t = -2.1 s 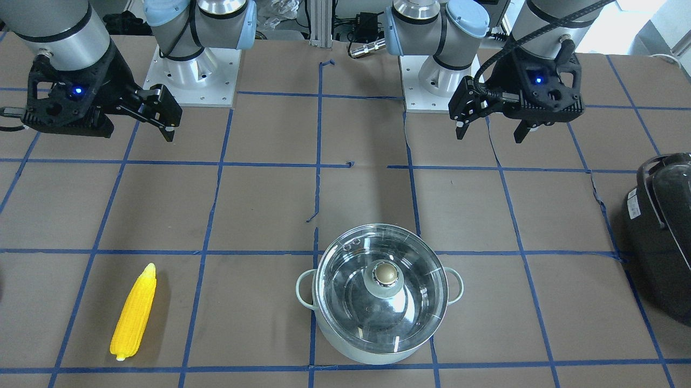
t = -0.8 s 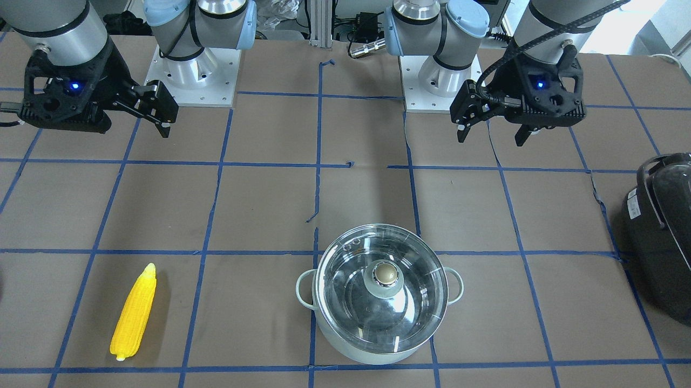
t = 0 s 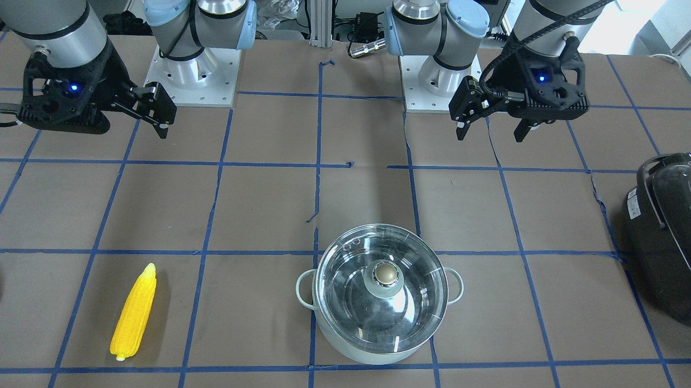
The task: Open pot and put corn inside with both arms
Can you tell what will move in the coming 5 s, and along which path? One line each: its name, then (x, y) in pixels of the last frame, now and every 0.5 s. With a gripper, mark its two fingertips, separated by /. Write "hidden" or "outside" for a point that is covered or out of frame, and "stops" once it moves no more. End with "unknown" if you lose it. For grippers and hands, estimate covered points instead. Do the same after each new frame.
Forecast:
yellow corn cob: (134, 311) (134, 311) (134, 311) (134, 311) (134, 311) (134, 311) (134, 311) (132, 297) (129, 271) (153, 254) (195, 242)
glass pot lid with knob: (381, 285) (381, 285) (381, 285) (381, 285) (381, 285) (381, 285) (381, 285) (381, 285) (381, 285) (420, 280) (482, 272)
robot's left gripper: (514, 138)/(461, 137) (514, 127)/(461, 125) (514, 123)/(460, 121) (513, 123)/(460, 121) (512, 140)/(459, 139) (467, 209)/(416, 212) (427, 256)/(377, 259) (406, 278)/(360, 280) (395, 280)/(368, 282) (410, 276)/(381, 276) (498, 264)/(469, 262)
robot's right gripper: (163, 134)/(106, 129) (165, 139)/(107, 134) (166, 197)/(110, 193) (148, 263)/(97, 257) (147, 299)/(101, 292) (153, 308)/(110, 300) (152, 310)/(119, 303) (135, 311)/(116, 307) (130, 275)/(108, 269) (173, 242)/(155, 238) (211, 237)/(192, 234)

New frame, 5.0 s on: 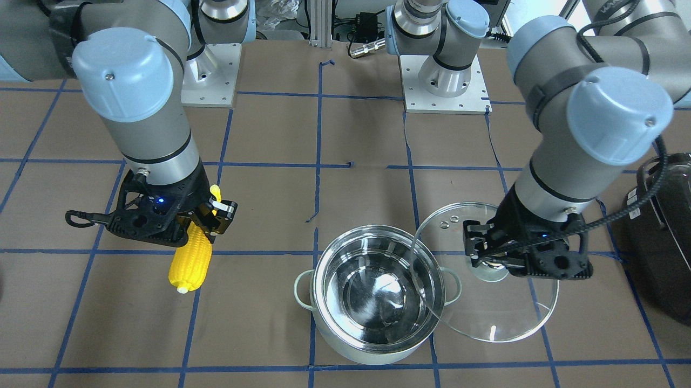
yellow corn cob: (197, 241) (292, 266) (348, 282) (378, 291) (376, 294) stops
glass pot lid with knob: (485, 272) (532, 255) (544, 253) (532, 261) (529, 263) stops
robot's left gripper: (502, 263)/(474, 262) (565, 246)/(540, 244) (563, 254)/(541, 252) (549, 257)/(528, 255) (543, 257)/(522, 255) (544, 258)/(524, 256) (546, 260)/(524, 257) (565, 254)/(526, 250) (570, 204)/(525, 203) (542, 147)/(491, 145) (516, 137)/(464, 137)
robot's right gripper: (214, 238)/(195, 234) (314, 263)/(294, 262) (381, 278)/(363, 277) (390, 283)/(364, 282) (401, 273)/(351, 272) (340, 233)/(285, 233) (227, 189)/(169, 183) (198, 169)/(143, 161) (190, 164)/(134, 154) (187, 154)/(130, 145) (185, 150)/(127, 141)

